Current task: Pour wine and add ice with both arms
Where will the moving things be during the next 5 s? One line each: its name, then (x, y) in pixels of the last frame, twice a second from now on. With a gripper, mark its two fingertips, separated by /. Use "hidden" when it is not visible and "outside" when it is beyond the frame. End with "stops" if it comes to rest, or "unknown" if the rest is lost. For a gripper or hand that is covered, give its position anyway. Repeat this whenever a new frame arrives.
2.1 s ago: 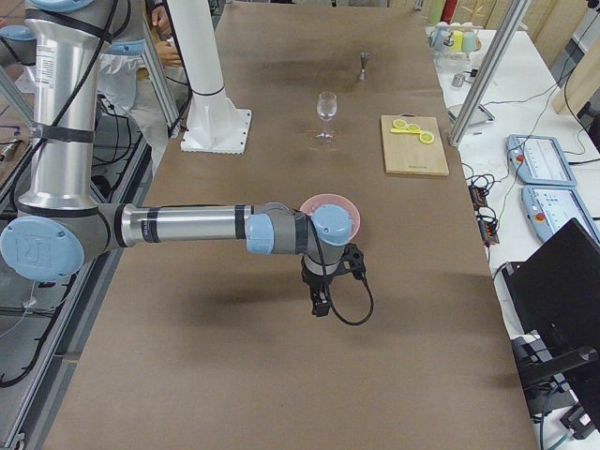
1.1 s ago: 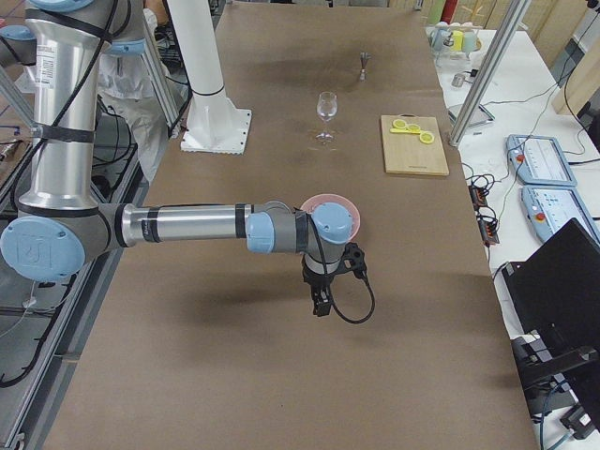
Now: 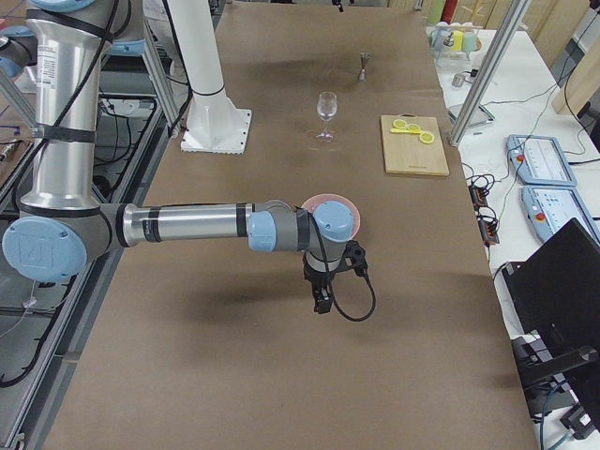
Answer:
robot's left gripper: (352, 10)/(341, 18) (360, 21)/(347, 30) (365, 33)/(352, 44) (356, 47)/(344, 55) (357, 52)/(348, 59) (359, 58)/(351, 66) (362, 60)/(354, 69) (361, 67)/(354, 76) (362, 69)/(354, 78) (364, 68)/(357, 77) (363, 71)/(360, 75)
robot's right gripper: (309, 279)/(319, 309) (310, 279)/(320, 308) (309, 278)/(318, 308) (310, 278)/(319, 308) (311, 277)/(320, 306) (312, 275)/(321, 305) (316, 272)/(326, 301) (318, 271)/(328, 300) (319, 269)/(329, 299) stops

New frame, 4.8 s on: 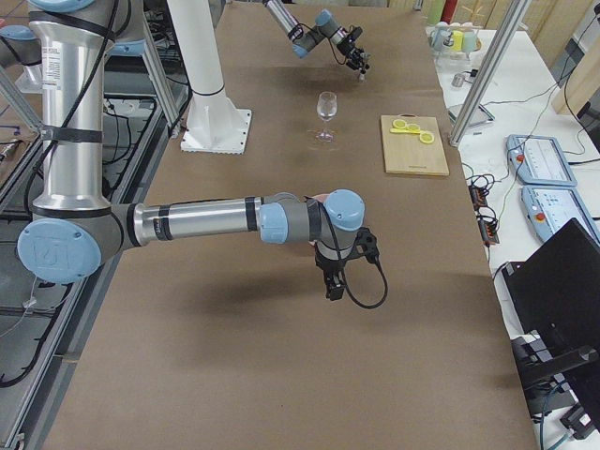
steel jigger: (363, 67) (364, 67) (364, 67) (364, 65) (364, 62) (364, 60) (362, 60) (357, 66) (352, 73) (348, 77) (345, 78)
robot's left gripper: (363, 70)/(359, 76) (363, 72)/(361, 75) (366, 74)/(364, 76) (365, 72)/(362, 73) (364, 72)/(360, 74) (363, 71)/(360, 72) (365, 67)/(361, 70) (358, 76)/(354, 80) (353, 81)/(349, 84) stops

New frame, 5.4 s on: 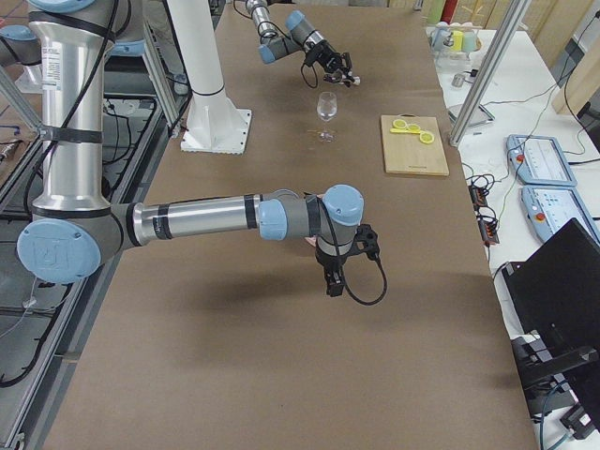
steel jigger: (342, 80) (342, 80) (343, 77) (345, 73) (346, 69) (347, 66) (348, 63) (358, 56) (370, 48) (367, 48) (364, 48)
robot's left gripper: (351, 85)/(347, 89) (350, 85)/(347, 89) (351, 84)/(348, 88) (351, 83)/(348, 87) (351, 75)/(347, 79) (348, 72)/(345, 76) (351, 68)/(349, 71) (362, 59)/(360, 62) (368, 55)/(367, 57) (362, 56)/(362, 58) (361, 54)/(360, 56)

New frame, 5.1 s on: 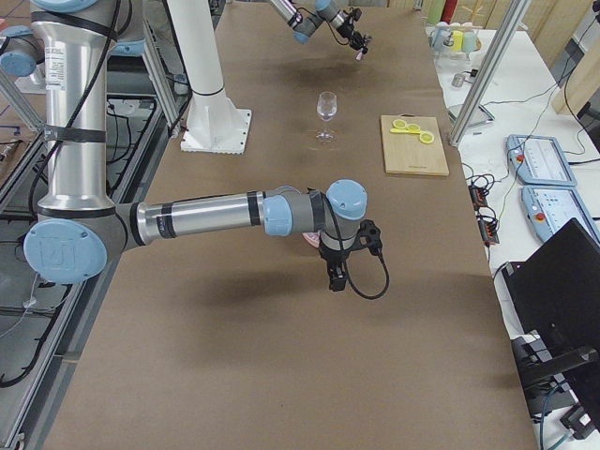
robot's left gripper: (361, 54)/(361, 56) (361, 53)/(360, 56) (360, 49)/(356, 57) (350, 42)/(346, 50) (350, 32)/(346, 38) (370, 14)/(368, 19) (379, 9)/(377, 14) stops
robot's right gripper: (325, 259)/(333, 288) (324, 258)/(333, 287) (324, 258)/(332, 287) (325, 257)/(334, 285) (342, 239)/(349, 267) (351, 214)/(355, 239) (338, 203)/(341, 226) (328, 203)/(331, 224) (329, 206)/(332, 224) (329, 214)/(330, 224) (328, 215)/(330, 225)

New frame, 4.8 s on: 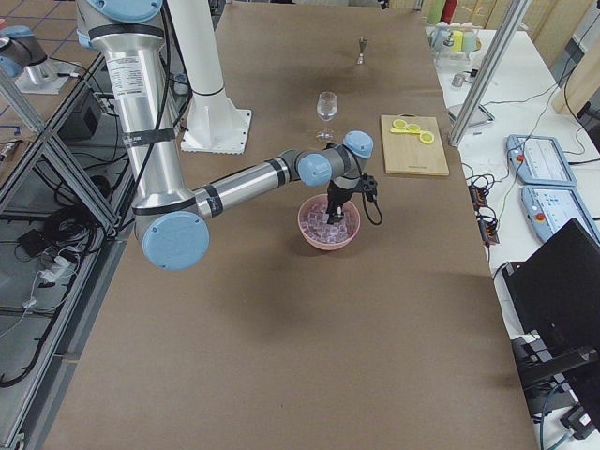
clear ice cube: (330, 223) (330, 222) (329, 222) (332, 203) (339, 162) (344, 126) (342, 109) (340, 92) (335, 97) (331, 106) (326, 113)
robot's right gripper: (328, 215)/(330, 225) (327, 214)/(329, 228) (327, 218)/(327, 225) (329, 206)/(330, 213) (344, 165)/(344, 171) (346, 120)/(344, 126) (345, 96)/(343, 101) (341, 87)/(339, 92) (335, 90)/(333, 95) (335, 86)/(330, 98) (342, 96)/(336, 114)

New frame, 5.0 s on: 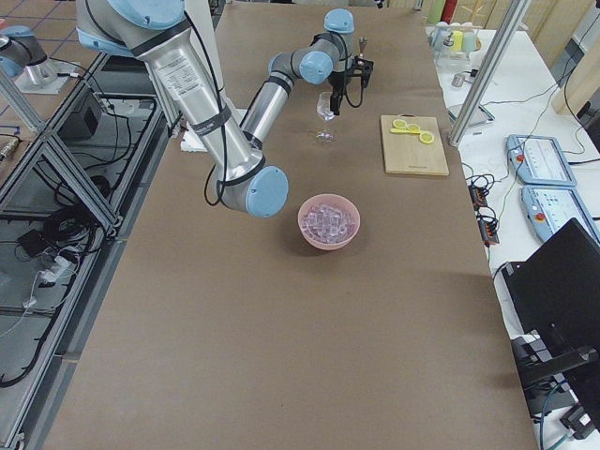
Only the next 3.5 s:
robot's left gripper: (378, 5)/(376, 11) outside outside outside outside stops
robot's right gripper: (341, 94)/(335, 112) (366, 140)/(371, 159) (391, 193)/(405, 216) (395, 235)/(413, 261) (390, 247)/(407, 274) (387, 250)/(403, 277) (384, 253)/(400, 280) (381, 256)/(397, 283)

